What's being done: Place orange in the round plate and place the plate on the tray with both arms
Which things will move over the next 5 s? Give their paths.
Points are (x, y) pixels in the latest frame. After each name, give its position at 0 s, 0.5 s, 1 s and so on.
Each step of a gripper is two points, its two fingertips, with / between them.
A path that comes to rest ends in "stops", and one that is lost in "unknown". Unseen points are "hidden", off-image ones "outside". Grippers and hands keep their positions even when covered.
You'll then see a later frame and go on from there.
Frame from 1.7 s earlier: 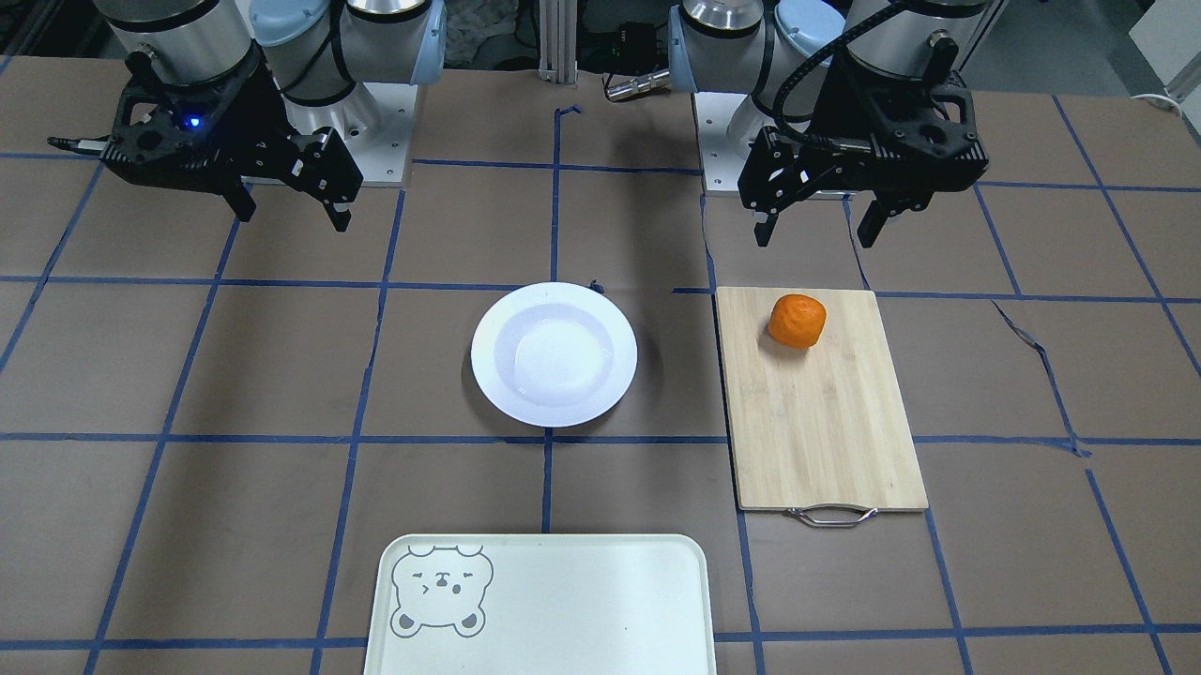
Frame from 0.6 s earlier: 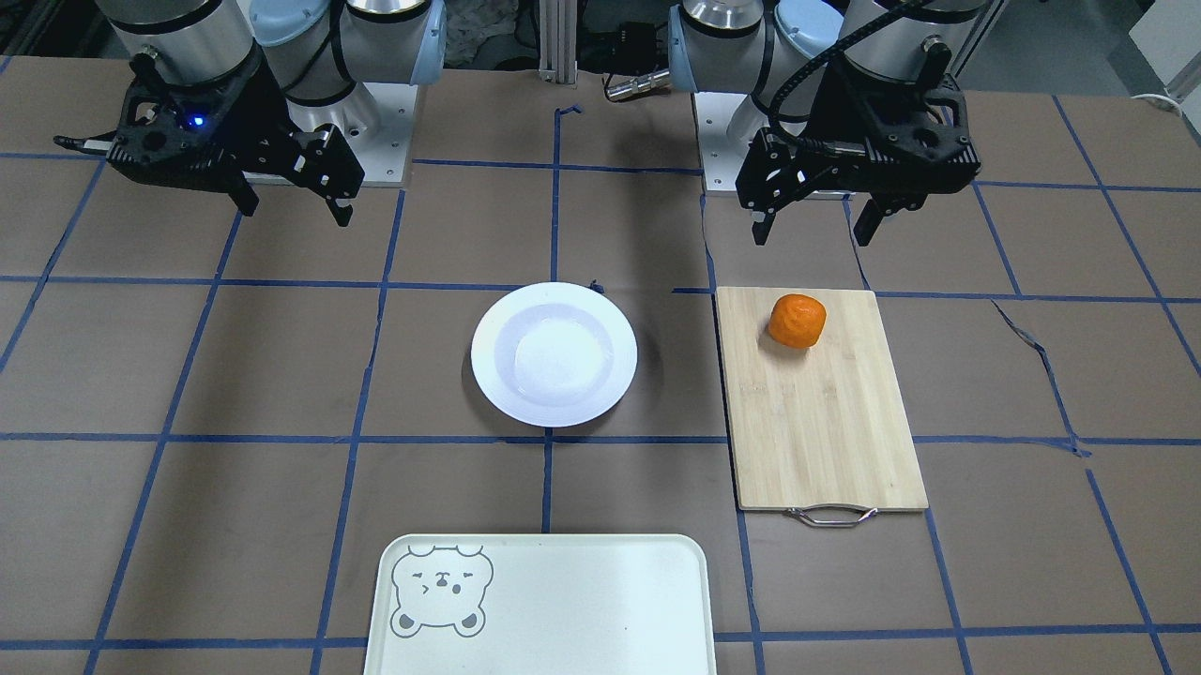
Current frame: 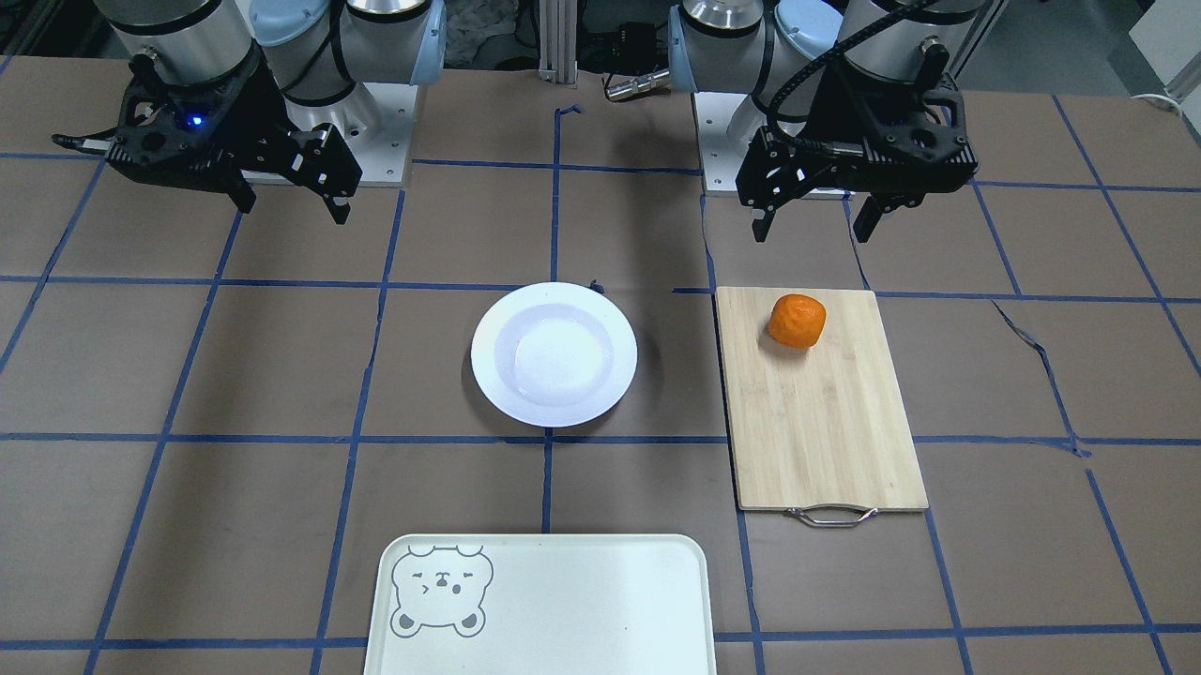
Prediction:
orange: (796, 321) (796, 321) (795, 322) (794, 323) (783, 328) (747, 340) (686, 347) (606, 351) (525, 354) stops
robot's left gripper: (854, 236)/(763, 236) (853, 234)/(763, 236) (838, 257)/(760, 257) (851, 289)/(784, 295) (825, 314)/(771, 313) (796, 331)/(748, 329) (663, 329)/(616, 333) (590, 331)/(544, 335) (618, 332)/(553, 336) (679, 255)/(603, 262) (727, 221)/(642, 221)

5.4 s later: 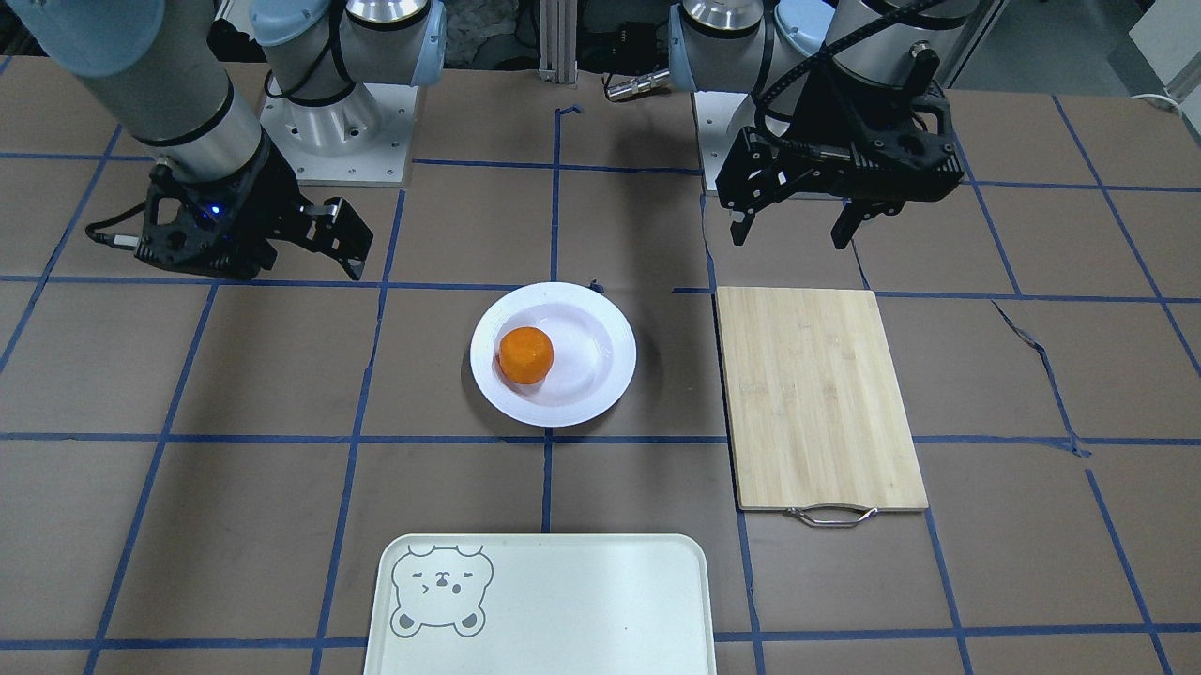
orange: (525, 354) (525, 354) (525, 354) (525, 354) (525, 354) (527, 354) (534, 352) (541, 349) (565, 357) (591, 367) (606, 371)
robot's right gripper: (360, 271)/(280, 263) (419, 347)/(349, 352) (471, 389)/(413, 400) (501, 406)/(454, 416) (506, 404)/(472, 412) (518, 398)/(485, 407) (530, 391)/(499, 400) (532, 389)/(512, 396) (528, 393)/(517, 398) (530, 408)/(524, 411) (537, 407)/(534, 409)

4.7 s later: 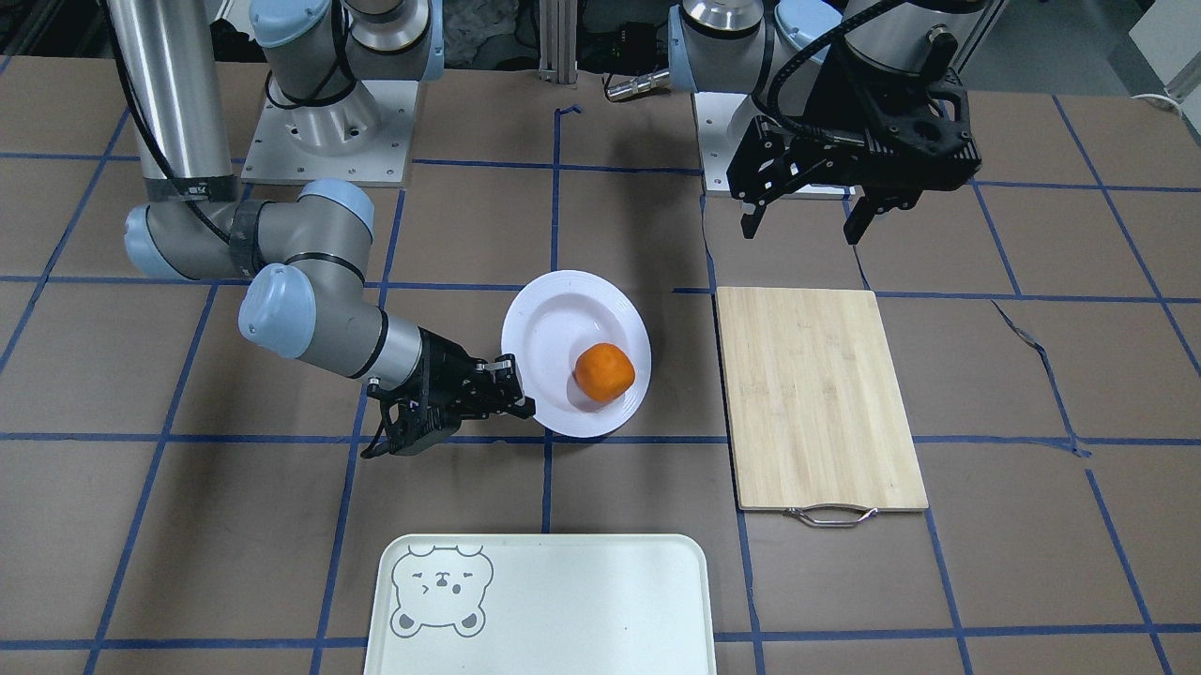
orange: (602, 371) (608, 370) (613, 368) (618, 365) (618, 375) (608, 421) (596, 483) (584, 548) (575, 597) (573, 608) (570, 618)
round white plate: (576, 352) (577, 356) (578, 357) (578, 355) (575, 365) (563, 410) (552, 469) (541, 530) (532, 576) (530, 585) (528, 593)
robot's right gripper: (535, 408)/(530, 411) (541, 404)/(538, 406) (543, 401)/(540, 403) (530, 400)/(528, 402) (514, 405)/(513, 407) (493, 462)/(492, 463) (468, 550)/(468, 551) (457, 620)/(457, 621) (452, 667)/(451, 667) outside outside

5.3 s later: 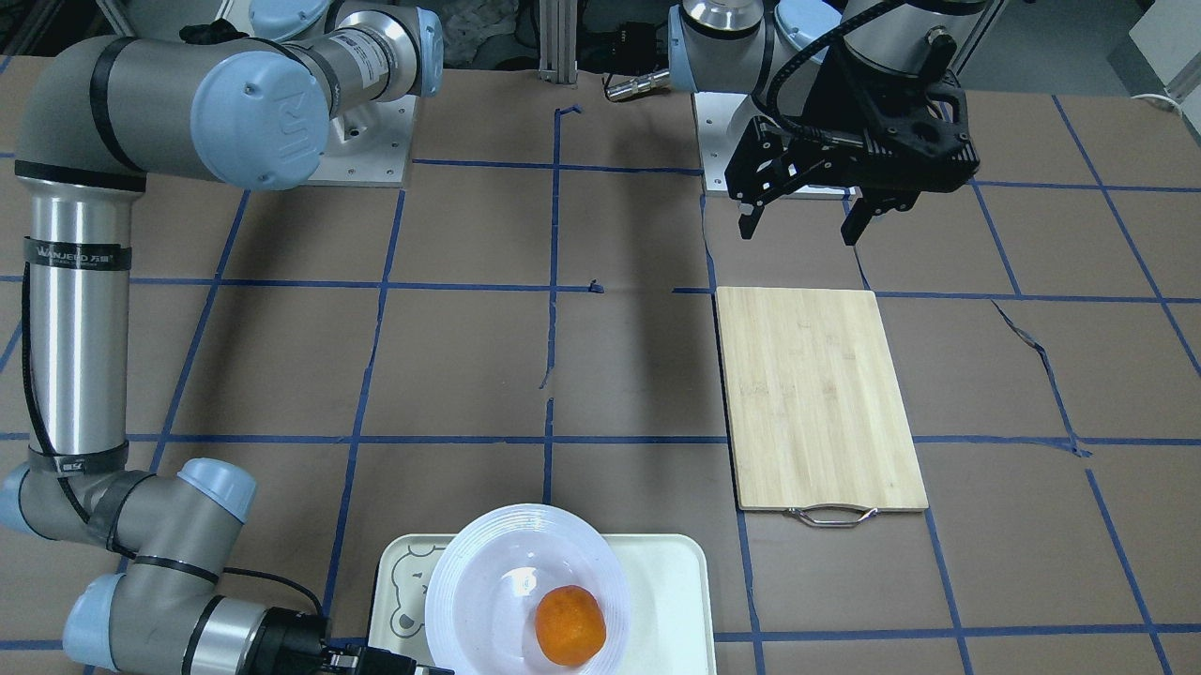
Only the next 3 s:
robot's right gripper: outside outside outside (334, 642)/(278, 629) (284, 481)/(203, 463) (310, 341)/(221, 324) (331, 277)/(241, 264)

